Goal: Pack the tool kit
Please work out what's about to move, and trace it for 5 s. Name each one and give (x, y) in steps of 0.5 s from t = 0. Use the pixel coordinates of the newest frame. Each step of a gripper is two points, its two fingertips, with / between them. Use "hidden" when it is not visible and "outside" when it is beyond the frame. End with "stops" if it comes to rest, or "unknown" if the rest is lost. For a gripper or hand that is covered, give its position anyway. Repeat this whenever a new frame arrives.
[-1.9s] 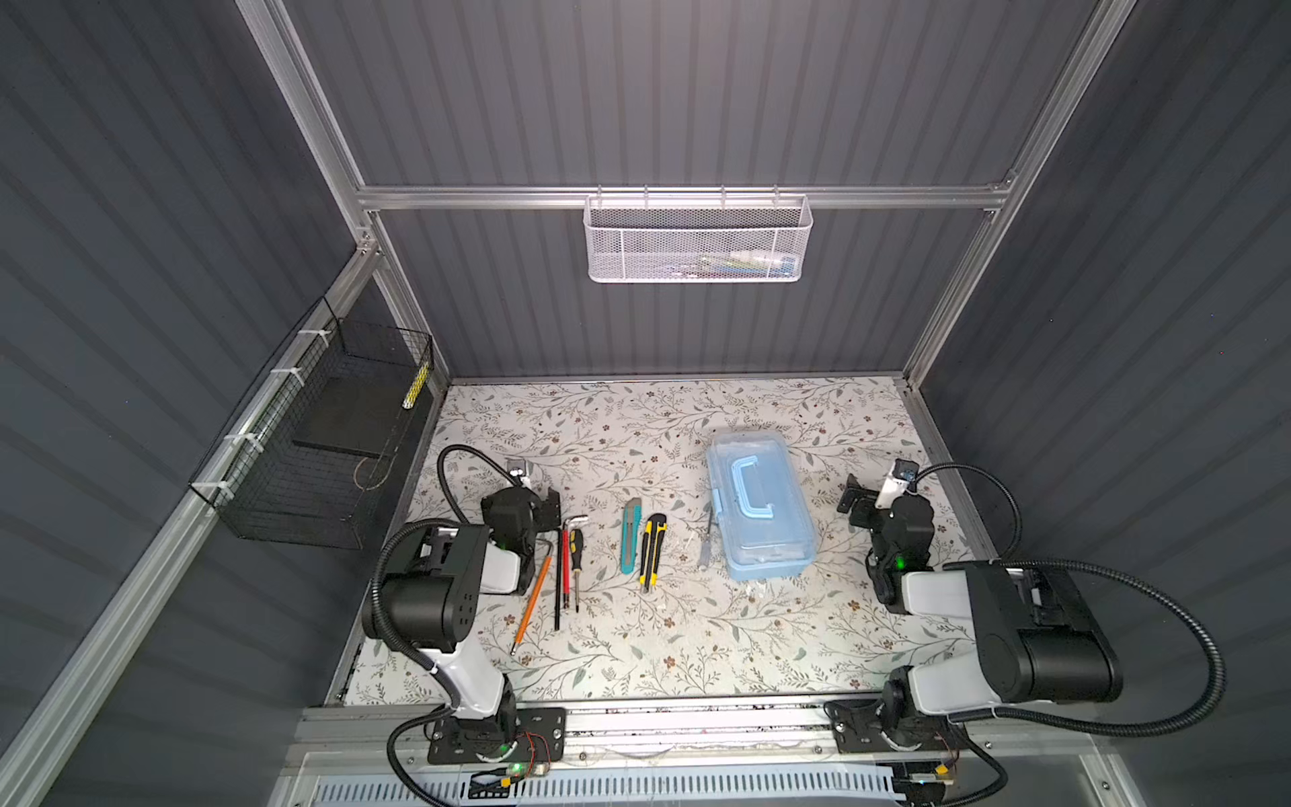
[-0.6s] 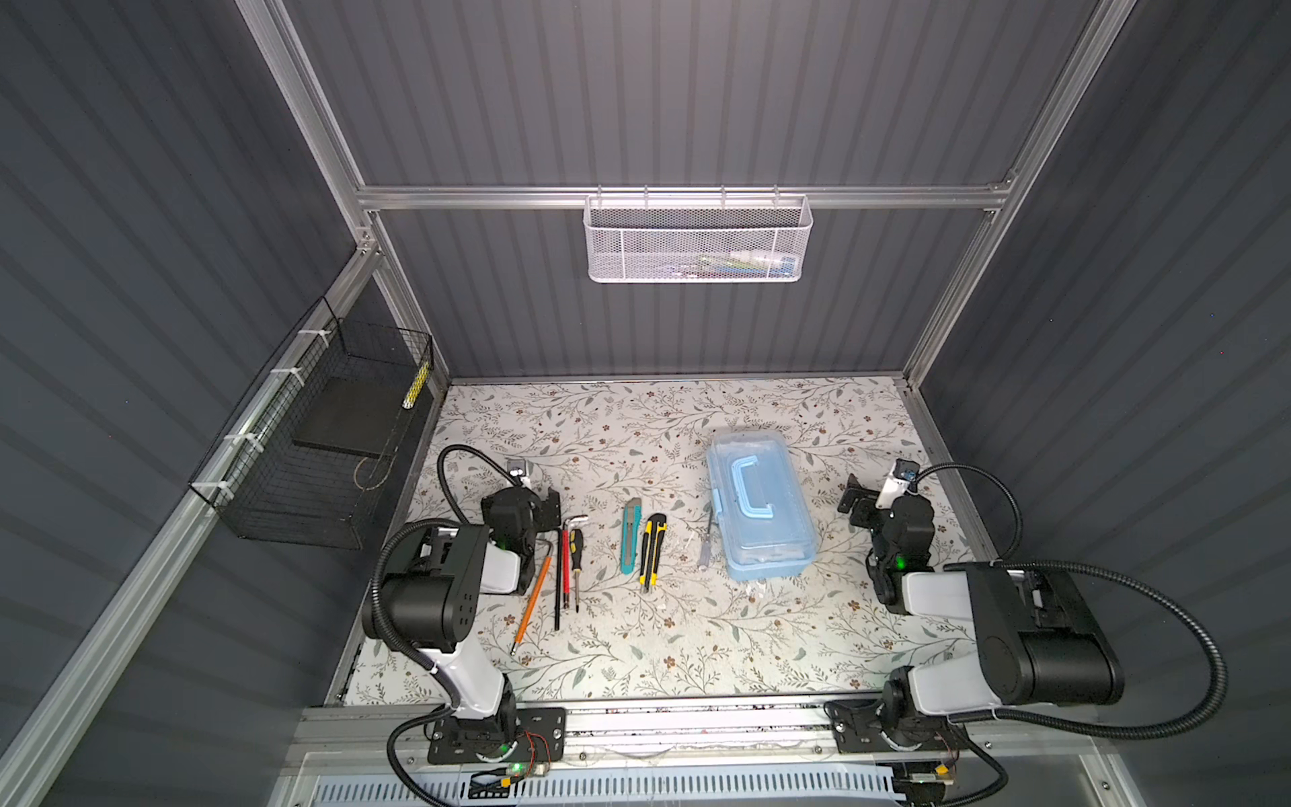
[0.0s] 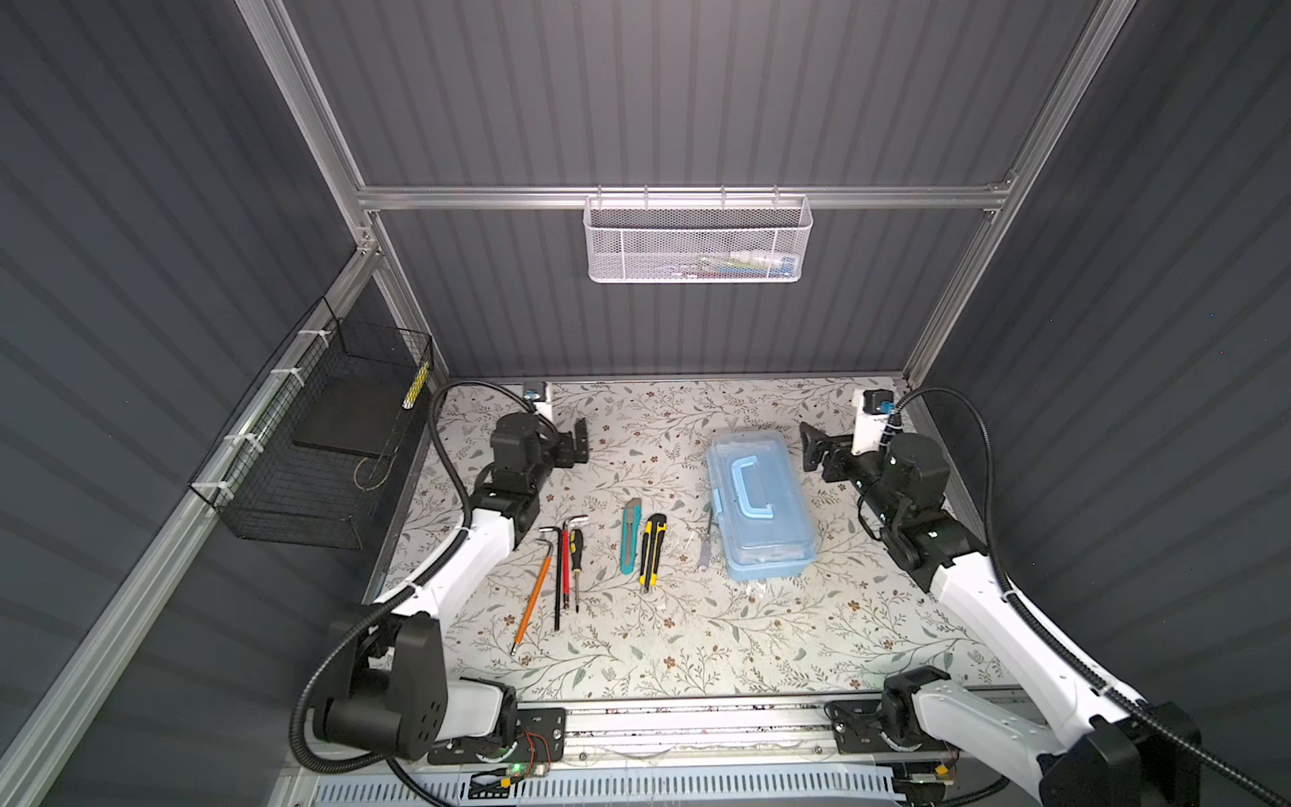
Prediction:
robot's left gripper: (535, 420)/(586, 423) (614, 489)/(653, 492) (654, 525)/(694, 536) (663, 517)/(703, 528) (661, 515)/(702, 526) (657, 516)/(699, 528) stops
robot's right gripper: (802, 425)/(854, 420) (728, 483)/(767, 481) (707, 496)/(747, 494) (698, 491)/(734, 495) (712, 477)/(737, 489) (725, 467)/(762, 468) (710, 501)/(752, 488) (725, 494)/(765, 481) (730, 500)/(765, 487) (744, 497)/(766, 490) (747, 499)/(755, 498)

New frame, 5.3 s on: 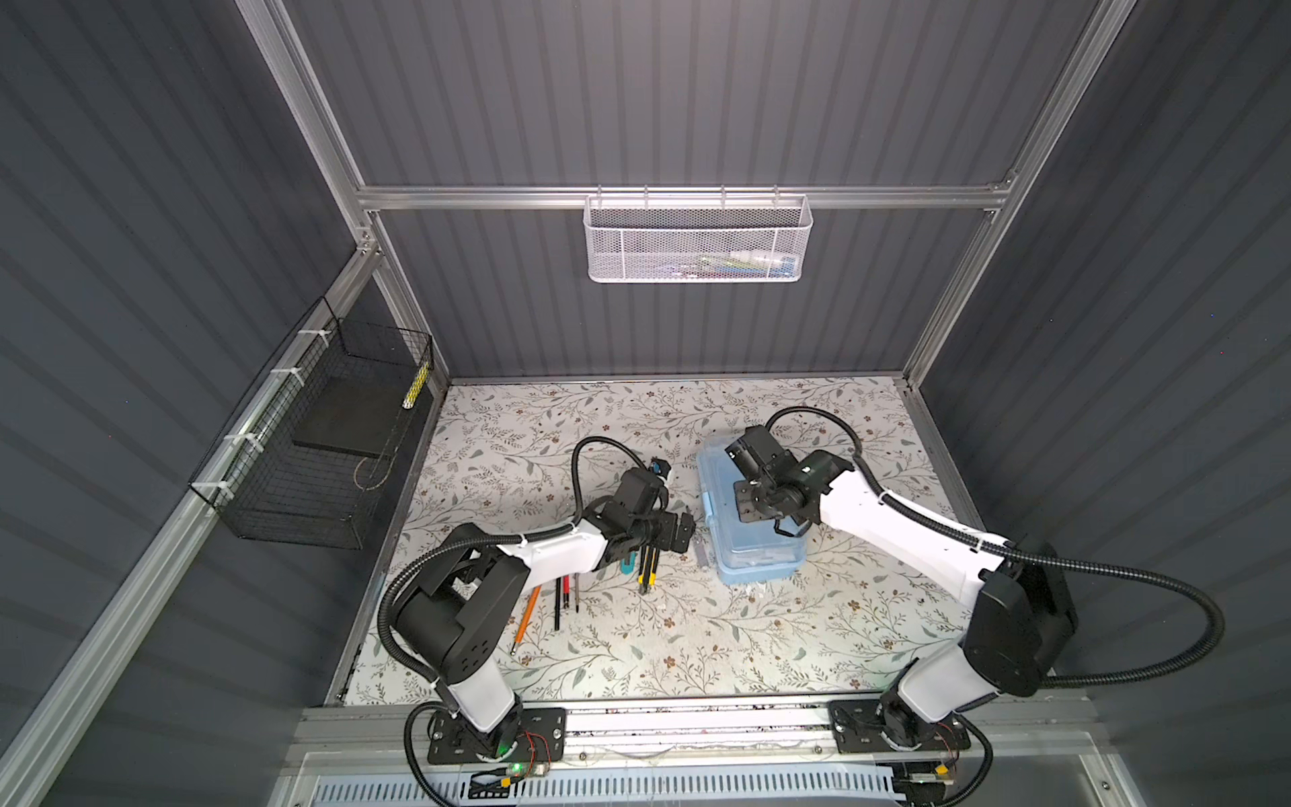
blue toolbox with clear lid: (750, 506) (776, 498) (773, 493) (760, 493) (762, 495) (763, 496) (766, 494) stops
robot's left gripper: (652, 516)/(694, 528) (668, 493)/(710, 505) (674, 490)/(716, 501) (686, 481)/(726, 493) (711, 475)/(747, 485) (727, 479)/(761, 482) (736, 478)/(765, 479) (754, 469)/(779, 469) (757, 464)/(783, 463) (793, 449)/(816, 453) (719, 432)/(745, 433)
robot's right gripper: (755, 499)/(760, 498) (798, 491)/(802, 492) (785, 487)/(786, 490) (794, 489)/(796, 491) stops

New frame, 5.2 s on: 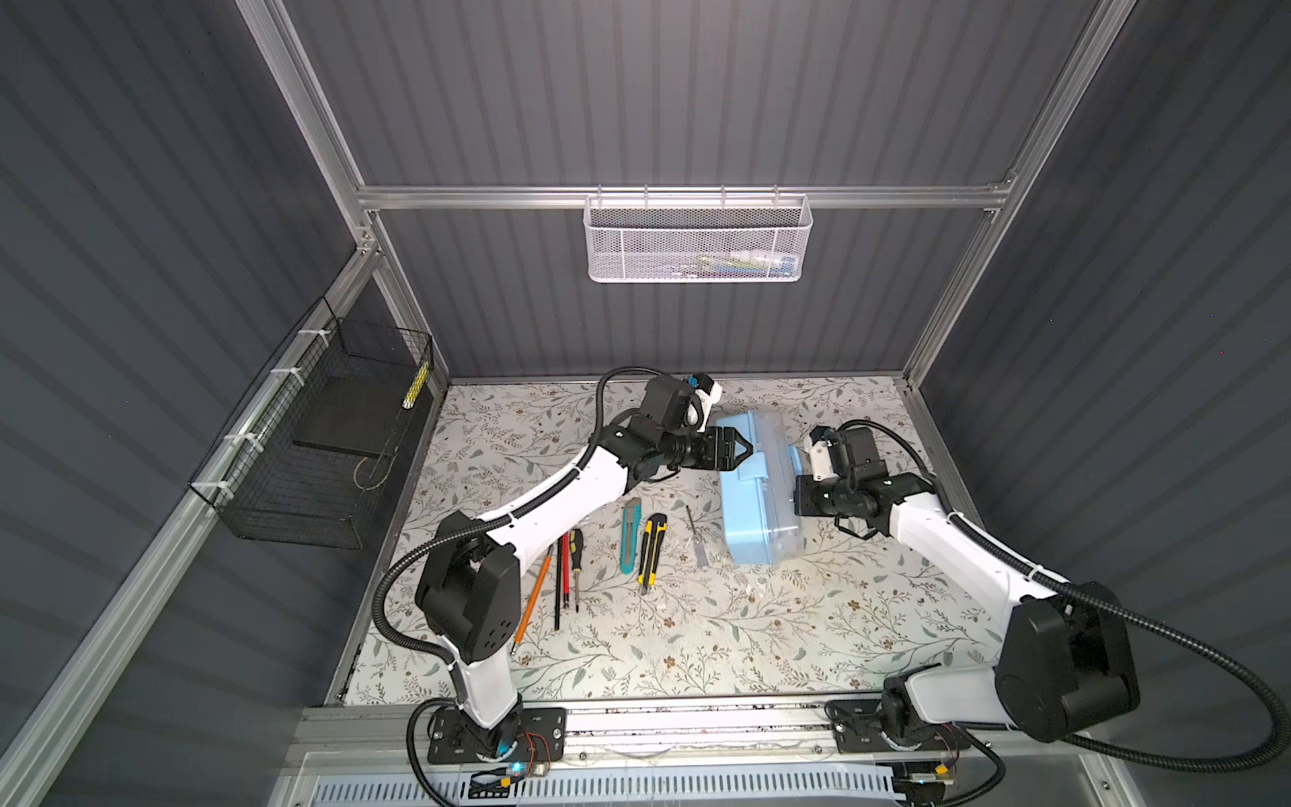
blue toolbox with clear lid: (762, 486) (763, 486) (764, 486) (765, 478) (762, 470) (771, 476) (787, 486) (805, 486) (793, 493) (789, 494) (799, 498)
robot's left gripper: (721, 450)/(751, 451) (725, 468)/(761, 469) (740, 466)/(773, 465) (753, 458)/(782, 454) (754, 453)/(783, 450) (693, 440)/(730, 444) (704, 465)/(740, 476) (705, 474)/(741, 485) (705, 501)/(740, 510) stops
robot's right gripper: (794, 496)/(798, 496) (794, 496)/(798, 496) (794, 496)/(799, 496) (795, 492)/(800, 492) (794, 484)/(799, 484) (804, 485)/(809, 486) (817, 485)/(822, 484) (809, 474)/(814, 474) (797, 484)/(802, 484) (798, 484)/(803, 484) (829, 485)/(834, 487)

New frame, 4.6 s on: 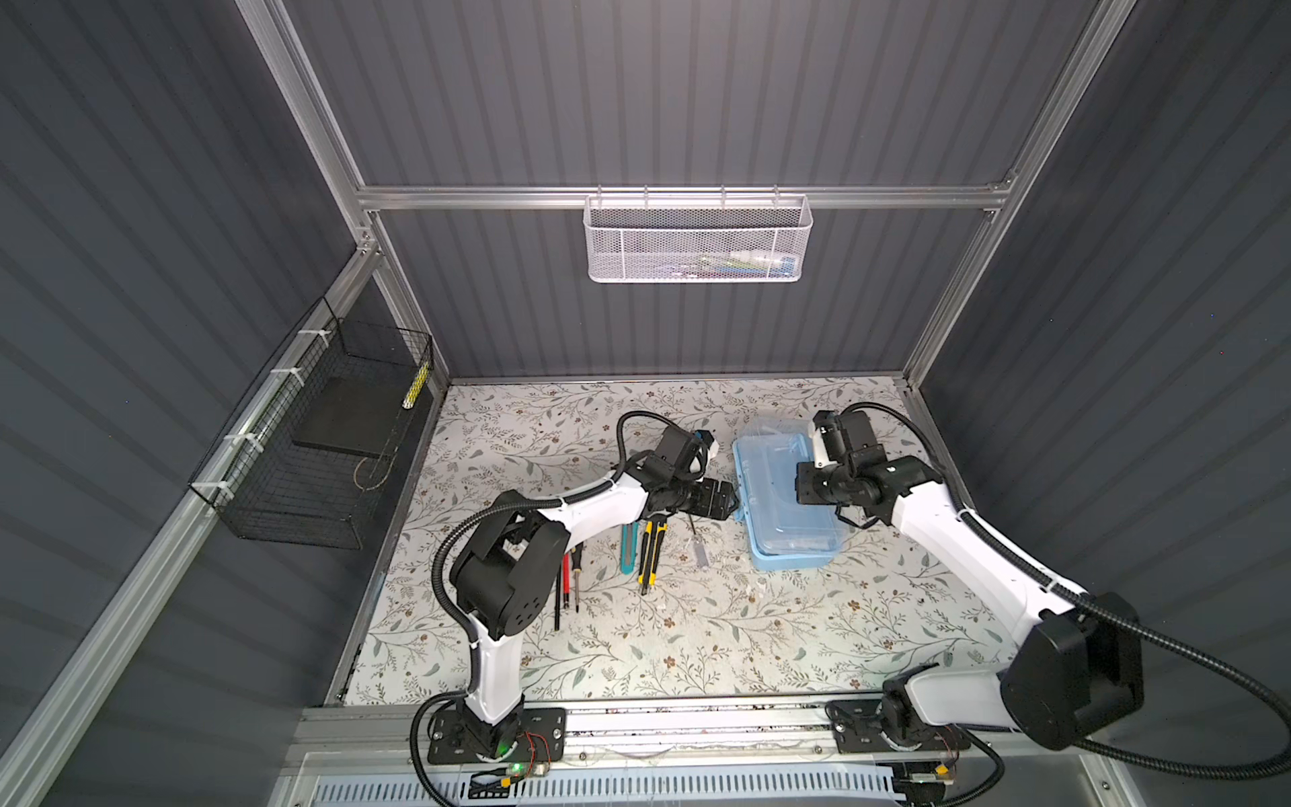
robot's left gripper: (702, 498)/(738, 505) (708, 493)/(744, 499) (705, 484)/(741, 488) (679, 481)/(716, 484) (697, 493)/(732, 495) (703, 490)/(737, 492) (702, 490)/(736, 492) (703, 487)/(738, 489) (689, 457)/(727, 460) (691, 476)/(726, 478) (703, 487)/(737, 489)
robot's right gripper: (802, 481)/(807, 481) (833, 489)/(837, 490) (807, 476)/(811, 478) (813, 478)/(816, 481) (814, 471)/(816, 474) (816, 471)/(817, 474) stops

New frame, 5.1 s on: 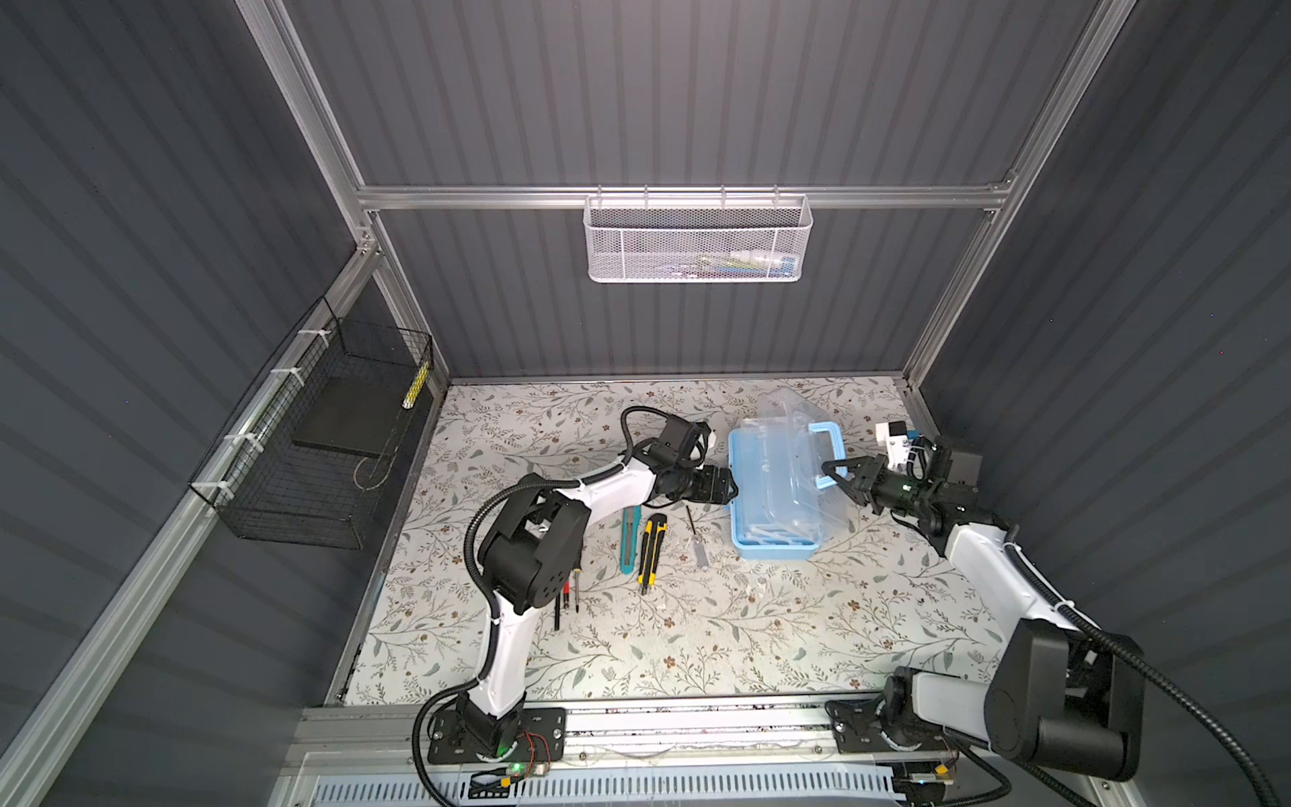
blue toolbox with clear lid: (789, 480) (793, 482) (801, 487) (809, 493) (809, 500) (809, 500) (809, 500) (809, 500) (821, 502) stops
robot's left gripper: (701, 489)/(735, 491) (696, 489)/(731, 491) (692, 487)/(727, 489) (693, 488)/(727, 490) (695, 488)/(729, 490) (598, 411)/(643, 411) (515, 499)/(563, 488) (516, 524)/(563, 514) stops
robot's right gripper: (824, 466)/(825, 468) (839, 468)/(840, 471) (878, 483)/(885, 493) (905, 490)/(915, 505) (912, 483)/(923, 498) (768, 457)/(793, 456) (665, 525)/(688, 513) (682, 543)/(706, 530) (689, 553)/(710, 542) (691, 549)/(704, 544) (691, 538)/(699, 535)

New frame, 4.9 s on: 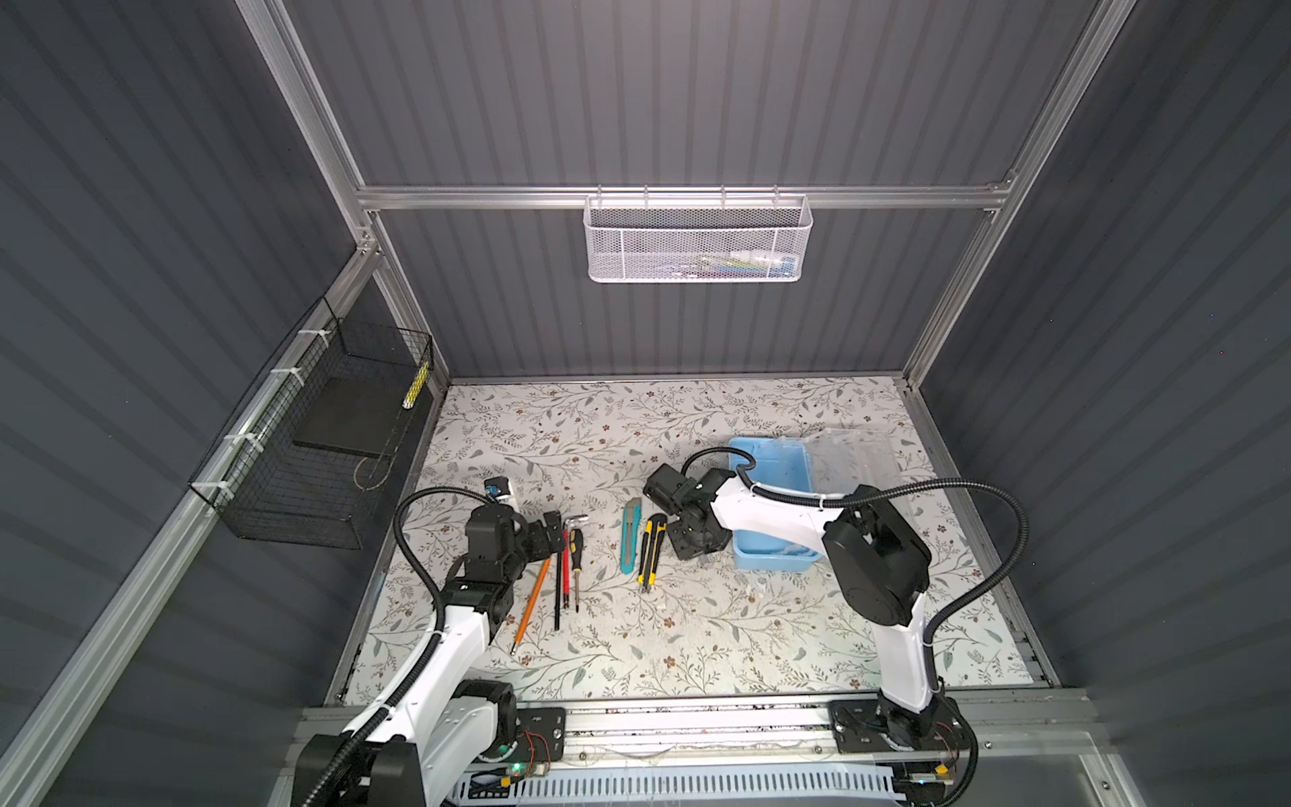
small clear-handled screwdriver: (696, 537) hidden (859, 504) stops
robot's right gripper: (693, 545)/(700, 541) (750, 476)/(759, 474) (842, 490)/(852, 490) (844, 485)/(853, 485) (848, 480)/(857, 480) (845, 485)/(853, 485) (842, 475)/(871, 475) (732, 522)/(766, 518) (643, 550)/(681, 542) stops

